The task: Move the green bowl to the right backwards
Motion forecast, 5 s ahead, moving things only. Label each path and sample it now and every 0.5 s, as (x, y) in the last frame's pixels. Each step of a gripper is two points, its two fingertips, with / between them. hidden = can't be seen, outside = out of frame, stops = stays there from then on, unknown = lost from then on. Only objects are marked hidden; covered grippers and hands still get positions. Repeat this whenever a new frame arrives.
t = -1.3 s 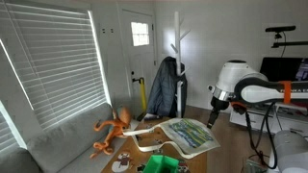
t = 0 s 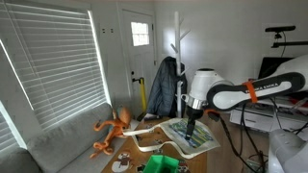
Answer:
green two-compartment bowl: (161, 168) (161, 168) (161, 168) (161, 168) (161, 168) (160, 167) (158, 164) (154, 149) (155, 138) (155, 134) (153, 130)
gripper: (189, 129)/(188, 138) (185, 130)/(184, 139) (178, 134)/(175, 145) (173, 138)/(171, 150) (170, 148)/(169, 161) (167, 155)/(166, 161) (164, 156)/(164, 157) (158, 137)/(158, 138) (161, 132)/(160, 133) (165, 118)/(165, 118) (162, 118)/(162, 119)

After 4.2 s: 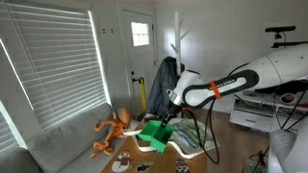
green two-compartment bowl: (156, 136) (154, 132) (152, 129) (152, 126) (150, 113) (147, 111) (148, 112) (143, 117) (141, 122) (142, 126) (143, 127)
gripper: (163, 127)/(163, 128) (165, 116)/(165, 116) (159, 121)/(158, 121) (158, 121)/(158, 121) (157, 106)/(156, 107) (152, 105)/(152, 105) (154, 107)/(154, 107) (149, 111)/(149, 111) (146, 116)/(145, 116) (147, 120)/(147, 120) (149, 121)/(148, 122)

